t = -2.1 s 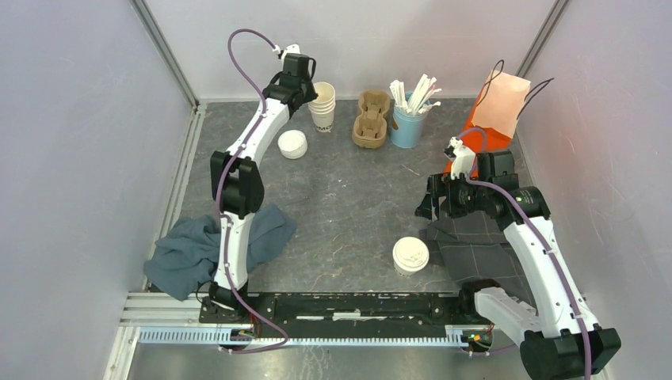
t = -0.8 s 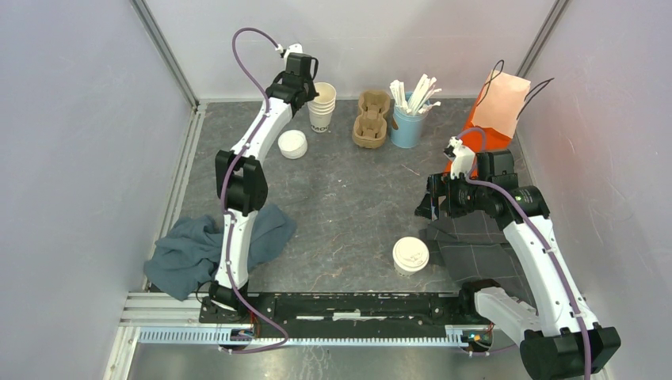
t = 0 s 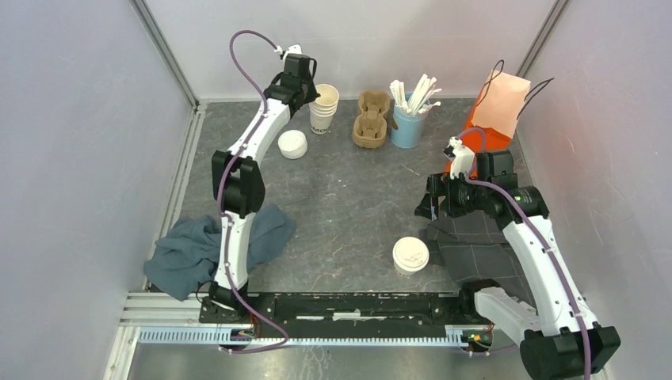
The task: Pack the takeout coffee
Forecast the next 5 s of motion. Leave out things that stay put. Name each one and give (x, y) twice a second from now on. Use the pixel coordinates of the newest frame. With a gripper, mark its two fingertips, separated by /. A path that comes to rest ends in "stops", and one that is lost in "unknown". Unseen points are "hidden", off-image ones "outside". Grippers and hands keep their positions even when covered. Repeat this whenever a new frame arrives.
white paper cup: (324, 105) (320, 97) (317, 84) (388, 159) (397, 191) (403, 218) stops
robot's left gripper: (311, 93)/(311, 93) (307, 86)/(307, 86) (302, 75)/(302, 75) (375, 144)/(375, 144) (400, 198)/(400, 198) (391, 196)/(402, 199) (295, 135)/(311, 129) (293, 143)/(305, 140) (302, 137)/(308, 136) stops

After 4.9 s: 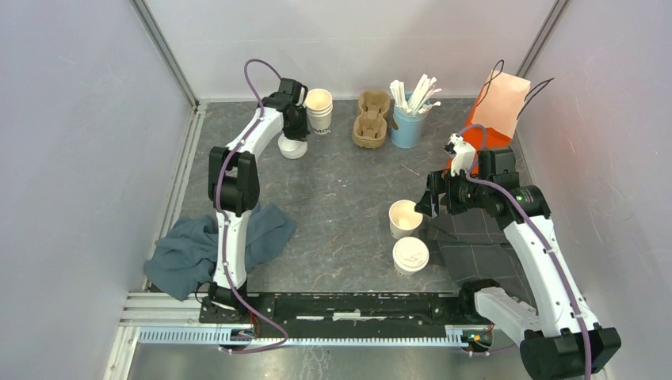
white plastic lid: (292, 141) (292, 141) (293, 142) (292, 142) (291, 142) (285, 139) (301, 130) (352, 182) (359, 200) (359, 206) (356, 205)
robot's left gripper: (306, 140)/(306, 140) (306, 139)/(307, 139) (307, 141)/(307, 141) (306, 140)/(306, 140) (303, 139)/(303, 139) (296, 131)/(296, 131) (293, 115)/(293, 115) (352, 121)/(352, 121) (356, 157)/(369, 153) (367, 213)/(378, 216) (367, 212)/(371, 214)
robot's right gripper: (416, 207)/(438, 201) (415, 207)/(438, 201) (415, 207)/(438, 201) (415, 207)/(437, 202) (415, 207)/(437, 202) (415, 206)/(437, 200) (414, 206)/(435, 200) (400, 192)/(418, 186) (402, 189)/(421, 183) (412, 199)/(435, 192) (412, 200)/(435, 193)

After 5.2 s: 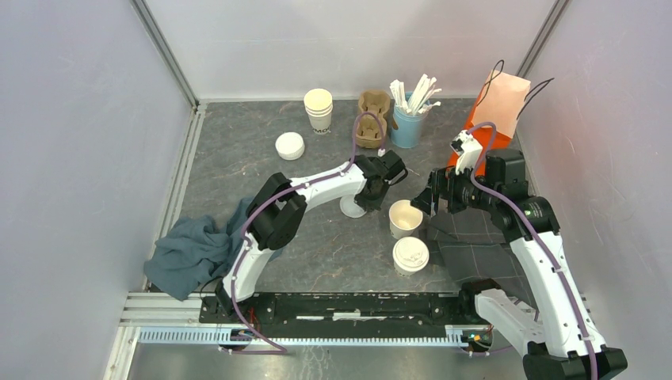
white plastic lid: (354, 205) (378, 175) (398, 160) (403, 157) (403, 158) (405, 169) (407, 195) (408, 212) stops
robot's left gripper: (368, 209)/(368, 209) (389, 146)/(389, 146) (404, 151)/(404, 151) (404, 153)/(404, 153) (404, 153)/(404, 153) (402, 157)/(403, 154) (351, 165)/(365, 152) (340, 192)/(356, 179) (339, 197)/(355, 184) stops
robot's right gripper: (412, 201)/(435, 194) (406, 196)/(426, 189) (400, 162)/(412, 159) (401, 161)/(414, 159) (401, 160)/(414, 158) (402, 161)/(414, 159) (409, 189)/(428, 185) (401, 218)/(422, 207) stops

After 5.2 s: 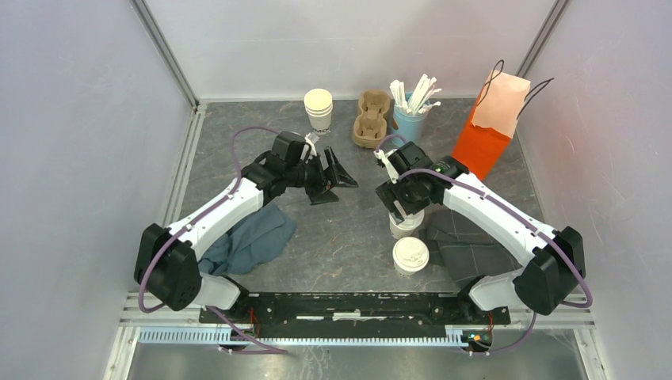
robot's left gripper: (339, 198)/(356, 185) (340, 197)/(357, 185) (352, 203)/(370, 191) (384, 215)/(402, 207) (389, 217)/(401, 212) (389, 221)/(397, 218) (388, 220)/(403, 215) (386, 222)/(404, 217) (390, 218)/(407, 213) (390, 221)/(403, 217) (387, 223)/(398, 221)
robot's right gripper: (396, 218)/(418, 203) (395, 219)/(418, 203) (398, 201)/(425, 189) (416, 209)/(436, 209) (410, 211)/(424, 211) (409, 218)/(421, 218) (408, 206)/(423, 206) (410, 209)/(422, 209) (411, 214)/(424, 214) (411, 218)/(424, 218) (404, 214)/(414, 215)

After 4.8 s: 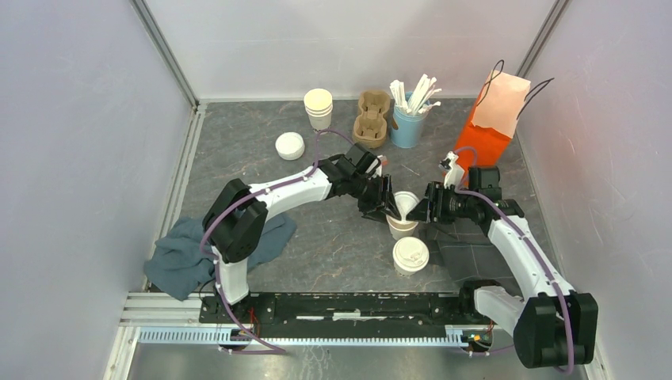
robot's left gripper: (389, 222)/(400, 219) (387, 223)/(398, 220) (387, 223)/(397, 220) (384, 223)/(400, 218) (374, 213)/(396, 207) (371, 212)/(392, 206) (374, 216)/(393, 210) (378, 221)/(393, 217) (383, 218)/(396, 214) (381, 220)/(398, 214) (385, 222)/(402, 215)
robot's right gripper: (406, 217)/(417, 217) (403, 209)/(417, 209) (407, 201)/(414, 200) (407, 200)/(410, 200) (403, 201)/(406, 201) (401, 203)/(403, 204) (403, 204)/(406, 205) (405, 207)/(409, 208) (408, 202)/(419, 203) (409, 205)/(423, 204) (409, 208)/(419, 207)

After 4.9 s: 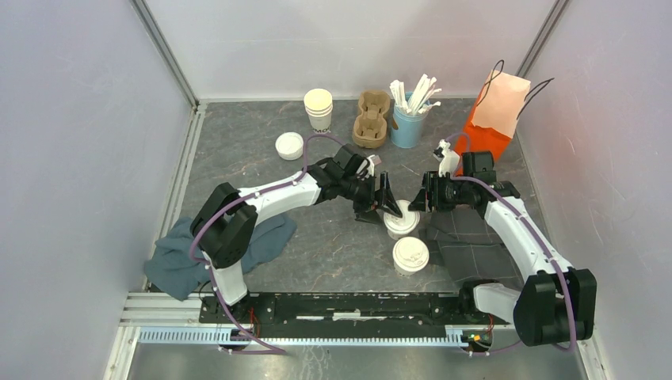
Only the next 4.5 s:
robot's left gripper: (384, 223)/(401, 216) (386, 219)/(402, 212) (387, 213)/(405, 206) (384, 214)/(401, 208) (381, 216)/(396, 211) (384, 217)/(398, 213) (386, 216)/(400, 212) (386, 212)/(400, 208) stops

